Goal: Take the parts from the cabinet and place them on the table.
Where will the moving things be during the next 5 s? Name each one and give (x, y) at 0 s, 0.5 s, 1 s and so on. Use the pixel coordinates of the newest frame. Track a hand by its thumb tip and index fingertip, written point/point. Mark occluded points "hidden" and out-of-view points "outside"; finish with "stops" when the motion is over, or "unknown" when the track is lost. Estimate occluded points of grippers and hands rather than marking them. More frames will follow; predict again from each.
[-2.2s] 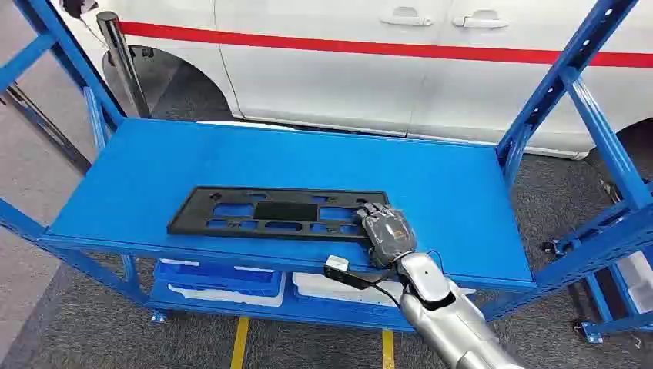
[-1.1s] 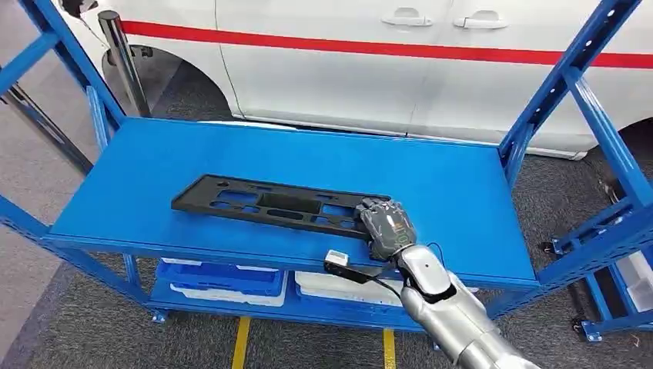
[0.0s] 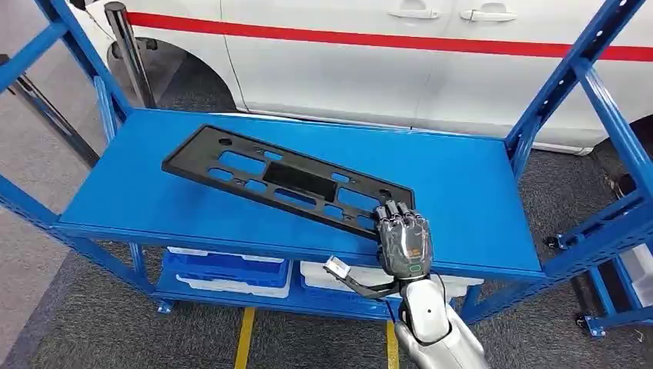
black license plate holder: (293, 181) (283, 180) (280, 182) (275, 164) (266, 156) (257, 166) (269, 167) (287, 165) (305, 163) (319, 163) (316, 165)
right robot hand: (377, 230)/(377, 208) (372, 228)/(372, 207) (371, 229)/(370, 208) (351, 236)/(355, 216) (329, 249)/(337, 230) (315, 266)/(323, 246) (319, 272)/(323, 254) (328, 275)/(327, 260) (336, 279)/(331, 266) (340, 281)/(333, 268) (341, 284)/(334, 271)

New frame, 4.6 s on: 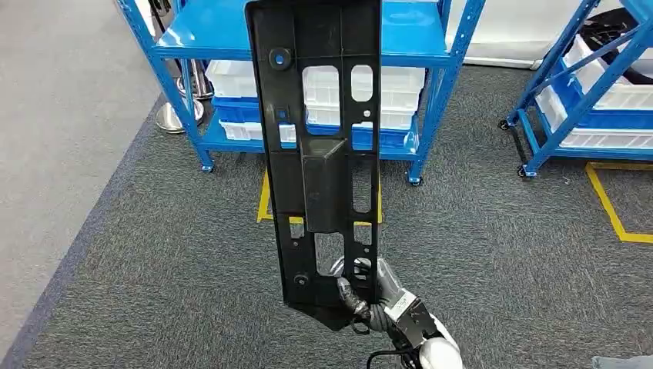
black license plate holder: (321, 163) (314, 165) (310, 166) (299, 168) (286, 179) (271, 191) (270, 202) (270, 210) (265, 217) (259, 224) (257, 224)
right robot hand: (341, 281)/(334, 268) (341, 284)/(334, 271) (340, 286)/(332, 272) (338, 288)/(330, 274) (328, 291)/(319, 274) (323, 292)/(312, 275) (321, 296)/(311, 280) (318, 298)/(312, 280) (315, 299)/(314, 276) (312, 300)/(316, 273) (311, 298)/(319, 269)

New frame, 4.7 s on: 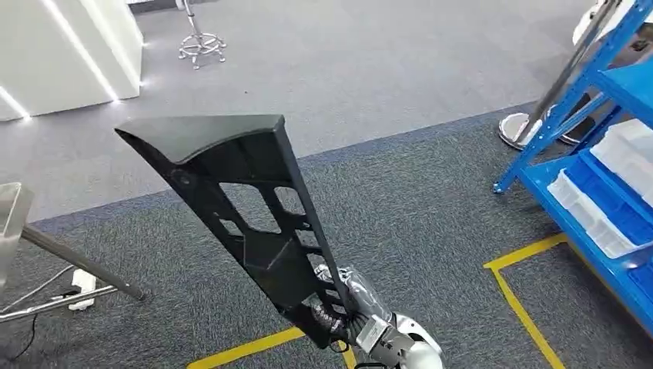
black license plate holder: (257, 226) (258, 223) (258, 220) (264, 223) (271, 231) (273, 230) (267, 228) (264, 226) (265, 226) (263, 225) (258, 223)
right robot hand: (310, 301)/(317, 271) (312, 297)/(320, 267) (314, 293)/(322, 263) (318, 298)/(327, 268) (322, 305)/(331, 274) (326, 304)/(333, 272) (324, 301)/(330, 270) (323, 299)/(329, 268) (322, 298)/(329, 267) stops

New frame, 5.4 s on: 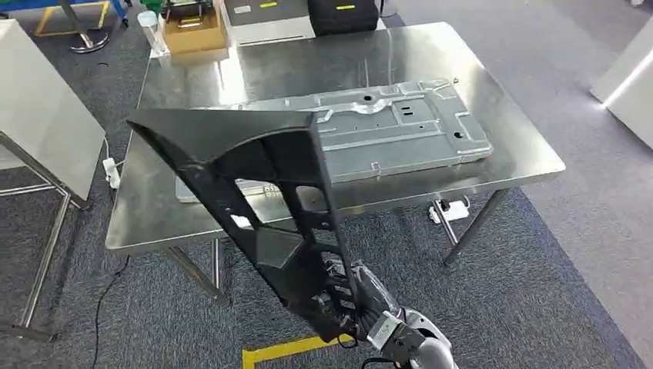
black license plate holder: (266, 219) (256, 221) (258, 222) (257, 222) (257, 221) (258, 220) (259, 219) (271, 202) (288, 175) (289, 141) (286, 156)
right robot hand: (319, 298)/(329, 267) (315, 300)/(323, 267) (316, 299)/(323, 267) (316, 299)/(323, 268) (315, 299)/(324, 268) (316, 300)/(325, 269) (316, 301)/(326, 270) (320, 286)/(333, 258) (328, 262)/(344, 236) (344, 215)/(361, 193) (362, 207)/(362, 184)

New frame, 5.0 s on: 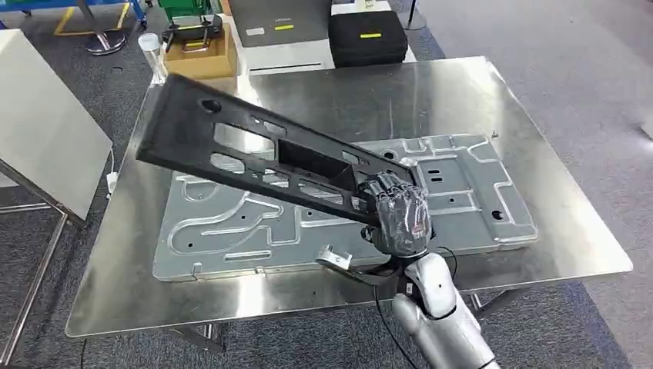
black license plate holder: (286, 156) (287, 204) (298, 216) (307, 219) (306, 221) (303, 222) (296, 226) (288, 231) (283, 216) (280, 194) (280, 171)
right robot hand: (362, 207)/(362, 184) (348, 225)/(344, 203) (351, 233)/(347, 210) (353, 238)/(351, 213) (349, 246)/(353, 205) (343, 255)/(355, 194) (339, 255)/(355, 192) (336, 252)/(354, 193) (341, 244)/(364, 188) (346, 236)/(375, 182) (347, 236)/(376, 182)

